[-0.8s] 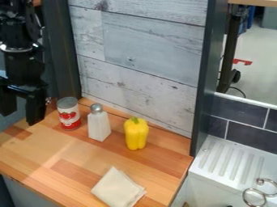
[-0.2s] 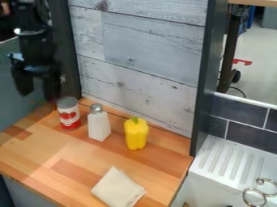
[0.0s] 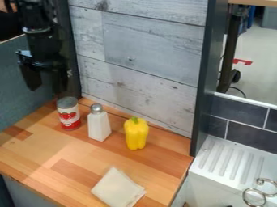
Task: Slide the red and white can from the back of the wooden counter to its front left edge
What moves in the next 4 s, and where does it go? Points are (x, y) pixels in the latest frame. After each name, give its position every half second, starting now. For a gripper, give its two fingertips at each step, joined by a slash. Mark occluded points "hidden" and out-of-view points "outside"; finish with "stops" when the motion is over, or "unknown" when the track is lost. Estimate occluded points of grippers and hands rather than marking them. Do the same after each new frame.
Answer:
red and white can: (69, 114) (69, 114) (69, 114) (69, 114) (63, 119) (48, 132) (22, 144) (21, 148) (21, 150)
black robot gripper: (35, 89)/(61, 97) (61, 89)/(83, 95) (77, 90)/(98, 95) (77, 95)/(98, 99) (70, 110)/(92, 114) (41, 123)/(65, 129) (9, 134)/(35, 138) (5, 122)/(33, 125) (3, 115)/(32, 117)

